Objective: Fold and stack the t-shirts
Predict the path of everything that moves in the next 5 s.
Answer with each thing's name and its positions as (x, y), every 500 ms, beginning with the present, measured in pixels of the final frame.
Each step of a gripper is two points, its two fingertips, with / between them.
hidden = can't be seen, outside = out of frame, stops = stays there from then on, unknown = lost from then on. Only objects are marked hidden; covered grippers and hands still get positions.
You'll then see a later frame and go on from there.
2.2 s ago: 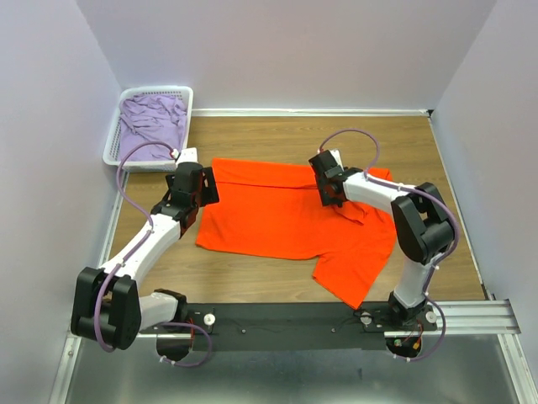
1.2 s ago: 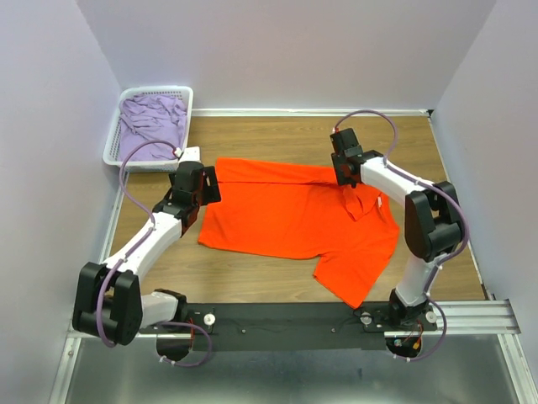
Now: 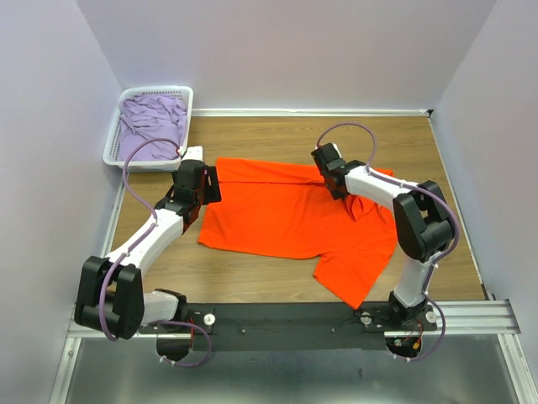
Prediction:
robot's left gripper: (193, 191)/(215, 189) (193, 191)/(215, 189) (193, 192)/(215, 190) (194, 192)/(215, 190) (194, 192)/(215, 190) (195, 193)/(216, 191) (195, 193)/(217, 192) (211, 192)/(232, 192) (284, 181)/(300, 184) (315, 187)/(330, 191) (318, 192)/(332, 196)
robot's right gripper: (342, 193)/(350, 190) (344, 193)/(351, 189) (343, 190)/(350, 186) (342, 190)/(346, 188) (343, 192)/(343, 192) (335, 189)/(335, 189) (324, 199)/(324, 199) (321, 201)/(329, 200) (364, 213)/(370, 218) (354, 215)/(359, 220) (353, 217)/(354, 219)

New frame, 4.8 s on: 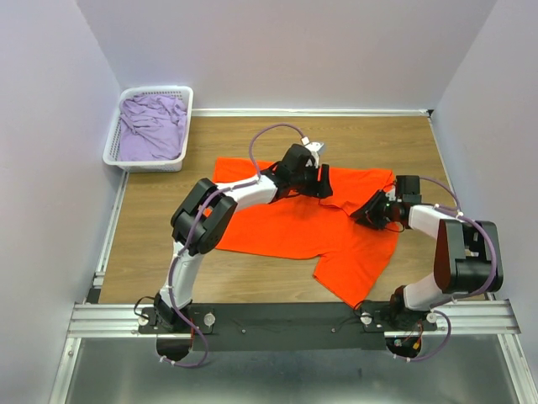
robot's left gripper: (317, 189)/(332, 193) (318, 195)/(331, 198) (318, 198)/(328, 201) (318, 199)/(328, 202) (317, 200)/(327, 202) (288, 179)/(298, 180) (209, 175)/(221, 172) (210, 178)/(220, 175) (215, 181)/(221, 179) (218, 179)/(219, 179) (212, 176)/(212, 176)
robot's right gripper: (352, 215)/(356, 220) (353, 218)/(353, 218) (356, 212)/(356, 212) (360, 218)/(360, 218) (364, 221)/(364, 221) (367, 205)/(375, 210) (391, 179)/(399, 188) (385, 178)/(391, 187) stops

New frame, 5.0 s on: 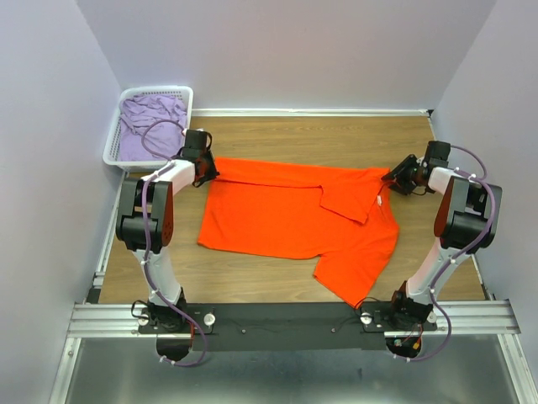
orange t-shirt: (306, 221) (306, 221) (306, 221) (306, 221) (307, 221) (308, 221) (308, 221) (310, 215) (327, 191) stops
robot's left gripper: (212, 176)/(212, 176) (209, 179)/(214, 178) (214, 158)/(225, 155) (228, 162)/(237, 160) (228, 163)/(237, 161) (227, 162)/(237, 160) (225, 163)/(237, 161) (229, 167)/(240, 164) (237, 147)/(248, 144) (233, 158)/(244, 156) (236, 171)/(247, 169)
robot's right gripper: (383, 178)/(389, 186) (385, 175)/(391, 182) (388, 163)/(392, 168) (384, 170)/(388, 174) (388, 176)/(388, 176) (390, 174)/(392, 177) (365, 171)/(373, 177) (365, 181)/(374, 186) (367, 150)/(377, 155) (368, 153)/(387, 162) (375, 176)/(399, 188)

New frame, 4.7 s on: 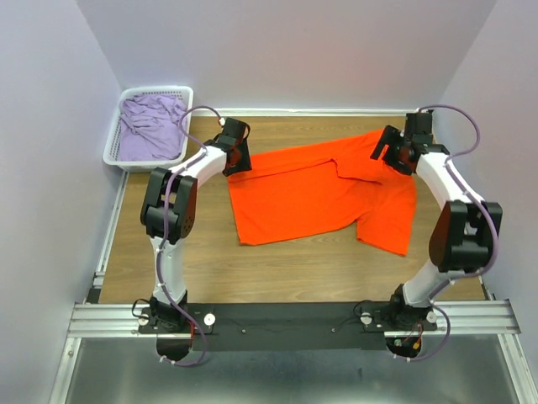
orange t-shirt: (327, 191) (323, 187) (320, 185) (319, 185) (319, 185) (319, 185) (319, 185) (316, 186) (311, 189) stops
robot's left gripper: (235, 170)/(246, 168) (238, 166)/(248, 165) (224, 153)/(237, 150) (209, 177)/(227, 173) (215, 229)/(231, 223) (221, 224)/(234, 220) (224, 224)/(230, 222) (225, 224)/(225, 224) (213, 223)/(213, 223) stops
robot's right gripper: (372, 157)/(393, 167) (375, 187)/(399, 199) (381, 195)/(406, 207) (389, 197)/(411, 210) (369, 200)/(393, 210) (372, 200)/(396, 210) (376, 200)/(400, 210) (398, 200)/(418, 212) (398, 205)/(406, 213) (388, 210)/(395, 218) (391, 219)/(391, 219)

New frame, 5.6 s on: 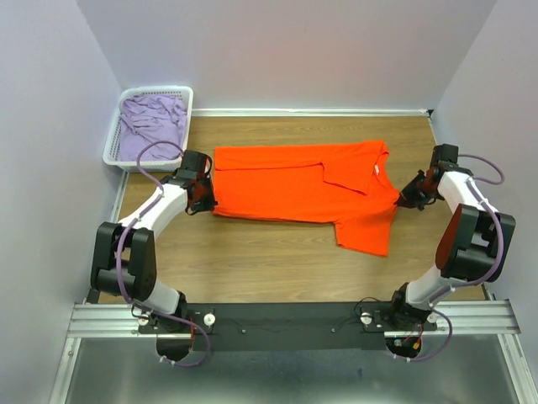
orange t-shirt: (311, 188) (311, 180) (310, 177) (310, 176) (310, 175) (310, 175) (310, 175) (309, 174) (306, 172) stops
robot's left gripper: (212, 207)/(212, 207) (208, 190)/(208, 190) (211, 185)/(211, 185) (213, 184)/(213, 184) (200, 182)/(217, 178) (182, 184)/(205, 179) (184, 198)/(206, 193) (184, 194)/(206, 190) (183, 194)/(205, 189) (184, 194)/(206, 190) (195, 199)/(216, 196)
robot's right gripper: (396, 204)/(396, 204) (395, 189)/(395, 189) (392, 184)/(392, 184) (392, 181)/(392, 181) (385, 170)/(398, 179) (361, 200)/(377, 205) (350, 213)/(365, 217) (358, 212)/(358, 212) (351, 167)/(351, 167) (352, 153)/(352, 153) (349, 154)/(356, 156)

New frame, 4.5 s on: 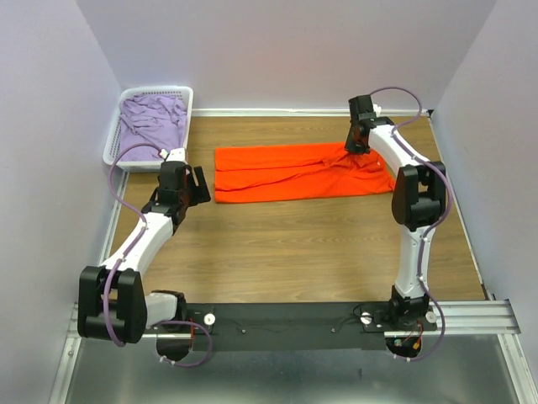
robot's left gripper: (184, 194)/(206, 190) (195, 199)/(216, 196) (221, 184)/(238, 182) (222, 194)/(237, 192) (220, 196)/(235, 194) (218, 196)/(233, 195) (216, 199)/(231, 198) (216, 202)/(231, 200) stops
robot's right gripper: (352, 153)/(352, 153) (349, 154)/(356, 156) (378, 157)/(392, 164) (389, 186)/(397, 195) (392, 185)/(398, 197) (395, 188)/(396, 191) (405, 191)/(405, 191) (408, 190)/(412, 194) (405, 189)/(410, 196) (402, 192)/(406, 200) (402, 191)/(405, 198)

